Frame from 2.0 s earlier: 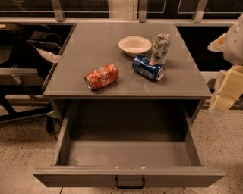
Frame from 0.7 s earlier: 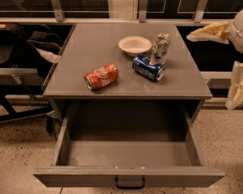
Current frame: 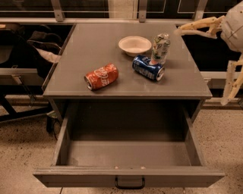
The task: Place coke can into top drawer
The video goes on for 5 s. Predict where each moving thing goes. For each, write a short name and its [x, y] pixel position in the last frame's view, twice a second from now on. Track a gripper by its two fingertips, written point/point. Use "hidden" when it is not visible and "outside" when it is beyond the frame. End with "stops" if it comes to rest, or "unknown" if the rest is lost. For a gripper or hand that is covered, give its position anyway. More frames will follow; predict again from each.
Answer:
robot gripper: [175, 32]/[223, 103] [165, 30]/[214, 98] [148, 29]/[200, 91] [134, 29]/[185, 87] [120, 30]/[168, 83] [117, 28]/[163, 82] [114, 26]/[156, 79] [108, 28]/[148, 78] [103, 30]/[140, 76] [99, 31]/[134, 76] [94, 32]/[127, 75]

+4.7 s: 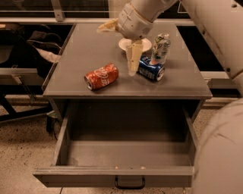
red coke can: [101, 77] [101, 77] [101, 77] [101, 77] [101, 77] [101, 76] [99, 75] [98, 74] [97, 74] [96, 72] [99, 74]
robot gripper: [98, 30]/[132, 75] [93, 33]/[125, 75] [91, 39]/[122, 79] [90, 44]/[121, 83] [88, 49]/[118, 86] [88, 54]/[114, 87] [90, 62]/[107, 83] [92, 67]/[102, 80] [91, 66]/[100, 79] [90, 64]/[99, 77] [93, 65]/[103, 78]

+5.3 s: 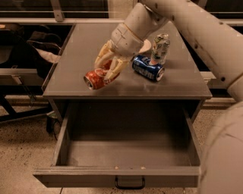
red coke can: [101, 75] [101, 82] [102, 92] [105, 101] [111, 111] [118, 114] [118, 112] [119, 116] [121, 122] [123, 127] [124, 131]
robot gripper: [96, 67]/[106, 80] [97, 74]/[107, 87] [99, 82]/[109, 97] [102, 91]/[111, 107] [108, 101]/[114, 118] [114, 104]/[118, 122] [115, 103]/[118, 120] [116, 108]/[118, 123] [118, 114]/[120, 129] [120, 119]/[121, 134] [122, 123]/[123, 138]

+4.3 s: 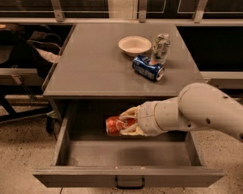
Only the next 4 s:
red coke can: [123, 125] [124, 130] [125, 134] [126, 138] [126, 139] [126, 138] [122, 143] stops
robot gripper: [120, 117]/[121, 132] [121, 122]/[122, 136] [123, 126]/[123, 140] [124, 130]/[125, 144] [124, 131]/[125, 145] [124, 129]/[125, 143] [125, 119]/[127, 154] [127, 112]/[131, 162] [126, 108]/[132, 163]

